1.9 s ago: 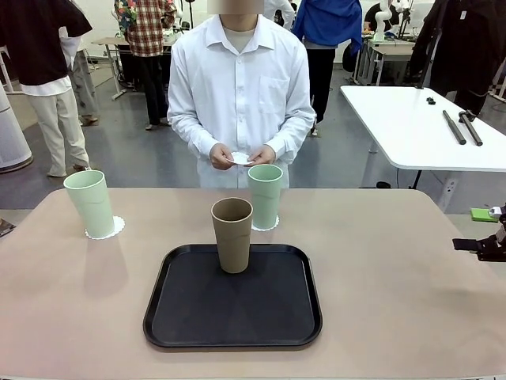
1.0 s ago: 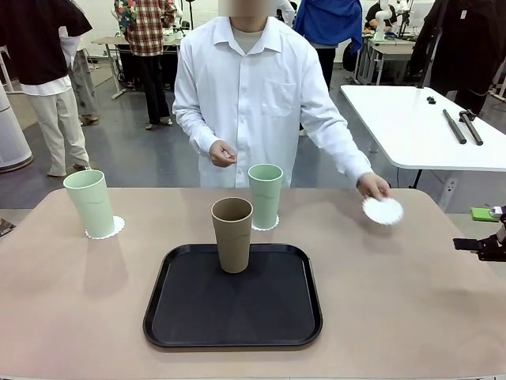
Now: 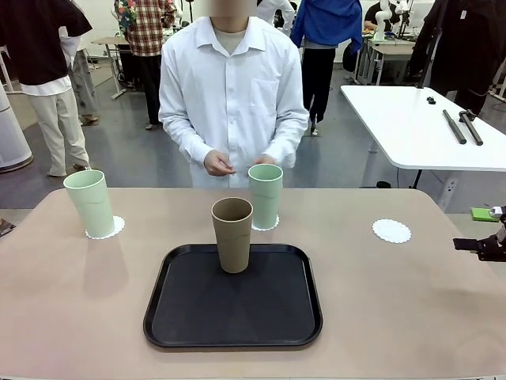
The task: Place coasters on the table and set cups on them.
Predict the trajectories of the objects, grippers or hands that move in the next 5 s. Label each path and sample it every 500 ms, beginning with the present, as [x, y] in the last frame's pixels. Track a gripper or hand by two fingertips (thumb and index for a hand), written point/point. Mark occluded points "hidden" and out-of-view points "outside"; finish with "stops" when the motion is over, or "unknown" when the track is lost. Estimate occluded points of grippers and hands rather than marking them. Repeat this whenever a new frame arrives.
hand on the left: [232, 168]/[235, 173] [223, 165]/[225, 176] [225, 167]/[226, 177] [231, 170]/[230, 181] [241, 174]/[239, 184] [243, 173]/[247, 183] [241, 182]/[245, 188] [239, 182]/[244, 187] stops
hand on the right: [255, 162]/[254, 170] [214, 166]/[210, 182] [216, 167]/[213, 183] [223, 169]/[222, 185] [235, 170]/[237, 185] [234, 176]/[234, 183] [232, 182]/[234, 188] [230, 182]/[231, 188] stops
robot's right gripper: [455, 243]/[471, 215] [454, 242]/[470, 214] [408, 194]/[406, 176] [368, 186]/[359, 195] [337, 214]/[326, 239] [334, 217]/[322, 242] [321, 208]/[315, 234] [286, 192]/[287, 218] [282, 208]/[282, 230] stops

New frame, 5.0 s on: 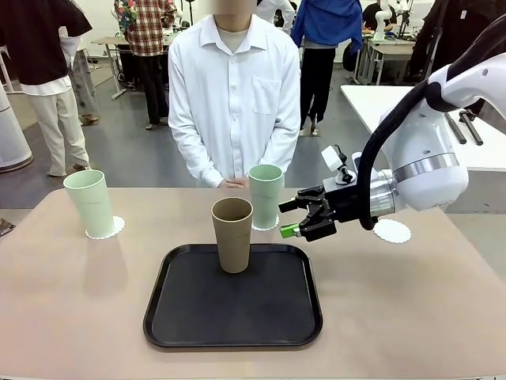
robot's right gripper: [280, 210]/[281, 233] [276, 217]/[275, 238] [263, 224]/[261, 245] [257, 224]/[254, 243] [251, 226]/[248, 246] [249, 229]/[246, 249] [246, 235]/[245, 255] [238, 234]/[238, 255] [230, 238]/[230, 259] stops

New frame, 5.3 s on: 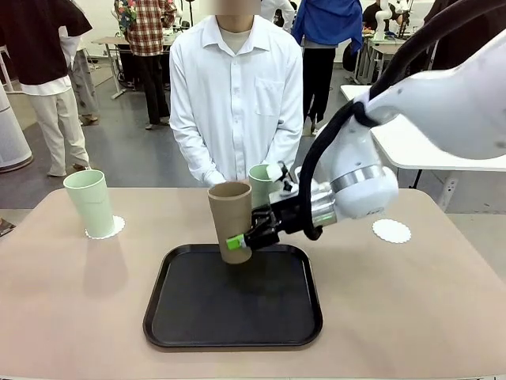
brown cup: [232, 221] [253, 148] [257, 140] [307, 129] [377, 121] [402, 124] [426, 128] [426, 140] [419, 154] [413, 170] [407, 187]
robot's right gripper: [230, 227]/[228, 243] [251, 160]/[245, 173] [256, 151]/[249, 165] [284, 145]/[277, 156] [377, 132]/[372, 136] [409, 132]/[403, 137] [421, 139]/[415, 144] [421, 140]/[415, 146] [415, 143]/[411, 151] [399, 179]/[403, 195] [395, 194]/[399, 209]

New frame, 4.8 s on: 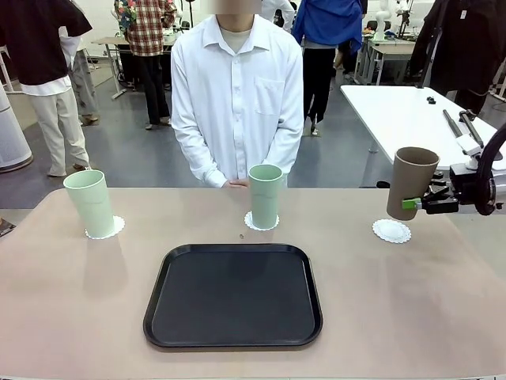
brown cup: [410, 182] [403, 196] [405, 198] [406, 197] [406, 198] [404, 201] [402, 204] stops
robot's right gripper: [398, 189]/[401, 203] [392, 201]/[396, 215] [394, 203]/[398, 216] [394, 203]/[398, 216] [393, 205]/[398, 217] [391, 207]/[396, 219] [389, 211]/[394, 223] [390, 210]/[396, 224] [389, 211]/[395, 225] [389, 216]/[397, 231] [391, 217]/[399, 233]

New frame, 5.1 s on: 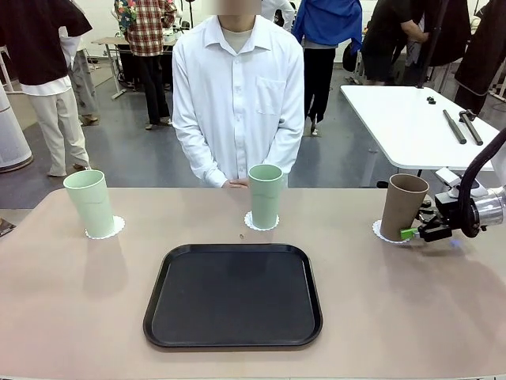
robot's right gripper: [393, 218]/[401, 234] [406, 225]/[415, 242] [455, 202]/[456, 218] [473, 189]/[463, 202] [471, 181]/[455, 198] [466, 170]/[438, 179] [465, 169]/[436, 178] [465, 168]/[437, 177] [465, 168]/[436, 177] [465, 180]/[442, 179] [488, 205]/[484, 181]

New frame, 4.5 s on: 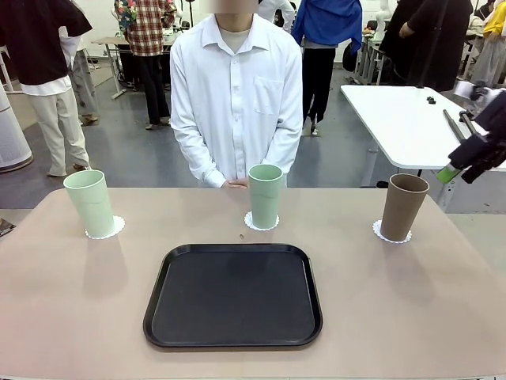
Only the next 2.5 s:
robot's right gripper: [465, 180]/[442, 179] [488, 205]/[484, 181] outside [504, 226]/outside [497, 228]/[504, 200] [497, 228]/[504, 200]

